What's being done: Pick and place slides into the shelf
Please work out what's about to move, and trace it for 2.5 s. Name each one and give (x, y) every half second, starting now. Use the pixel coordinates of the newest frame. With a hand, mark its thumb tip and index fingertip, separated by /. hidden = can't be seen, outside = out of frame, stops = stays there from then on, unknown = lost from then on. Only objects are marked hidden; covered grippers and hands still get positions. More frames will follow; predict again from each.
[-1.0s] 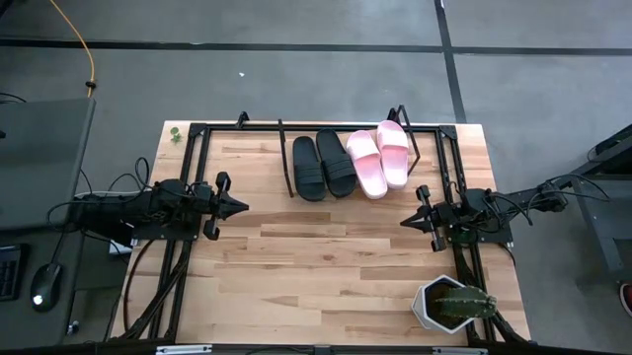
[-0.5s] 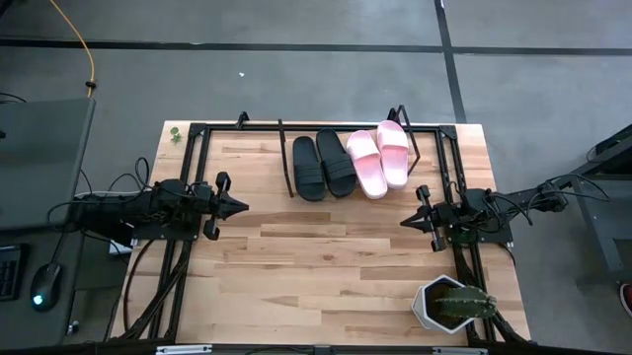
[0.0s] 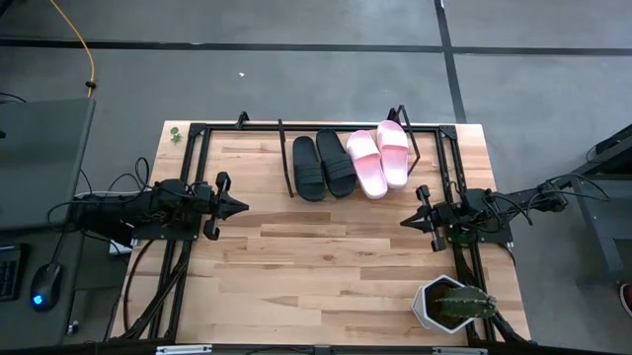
human hand: outside outside outside (3, 320)/(17, 297) (11, 299)/(38, 266) (17, 293)/(42, 266)

